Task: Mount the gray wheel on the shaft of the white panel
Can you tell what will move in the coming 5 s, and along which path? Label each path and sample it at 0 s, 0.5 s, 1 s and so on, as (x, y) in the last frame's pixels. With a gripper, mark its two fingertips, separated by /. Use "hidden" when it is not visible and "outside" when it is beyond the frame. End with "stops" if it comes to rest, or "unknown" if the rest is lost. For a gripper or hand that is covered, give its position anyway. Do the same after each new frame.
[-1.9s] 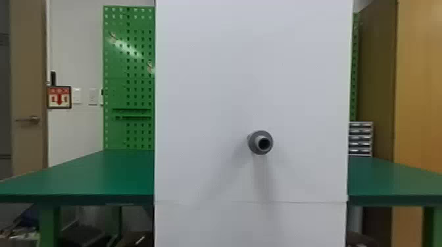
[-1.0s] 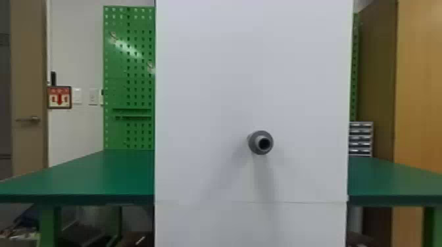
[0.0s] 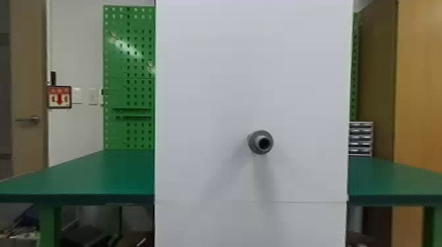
gray five-spoke wheel: hidden (289, 246) (285, 246) (278, 241) (271, 209) (267, 179) (266, 157) (269, 148) (269, 149) (270, 147) (268, 143)
robot's left gripper: (154, 235)/(197, 246) (154, 236)/outside (155, 238)/outside (155, 239)/outside (156, 240)/outside (158, 240)/outside (160, 241)/outside (162, 239)/outside stops
robot's right gripper: outside outside outside (328, 235)/(333, 235) (323, 202)/(328, 202) (318, 171)/(324, 171) (323, 152)/(328, 152) (325, 145)/(330, 144) (324, 146)/(329, 145) (325, 144)/(331, 143) (324, 138)/(330, 138)

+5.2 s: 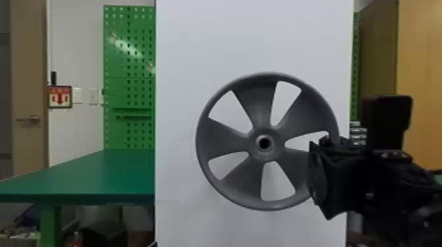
robot's right gripper: (323, 139)/(328, 139) (323, 138)/(328, 138) (320, 137)/(325, 136) (317, 134)/(322, 134) (319, 130)/(324, 130) (318, 133)/(323, 133) (316, 138)/(321, 138) (314, 140)/(319, 140) (315, 142)/(319, 143) stops

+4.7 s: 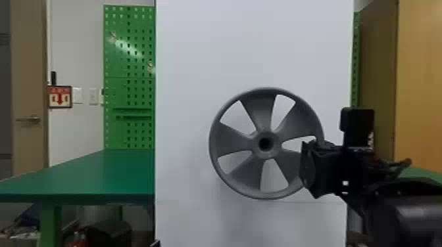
robot's right gripper: (311, 142)/(315, 142) (312, 143)/(316, 143) (307, 142)/(311, 142) (308, 144)/(312, 145) (310, 143)/(314, 143) (310, 149)/(314, 149) (309, 152)/(313, 153) (308, 151)/(327, 155) (303, 149)/(331, 155) (302, 149)/(330, 155) (298, 156)/(329, 161)

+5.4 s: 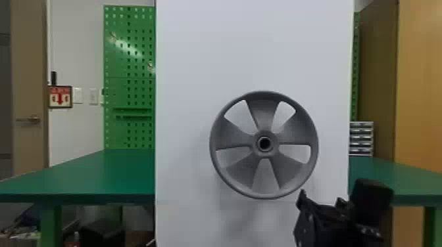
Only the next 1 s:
robot's right gripper: (300, 190)/(332, 196) (303, 243)/outside outside

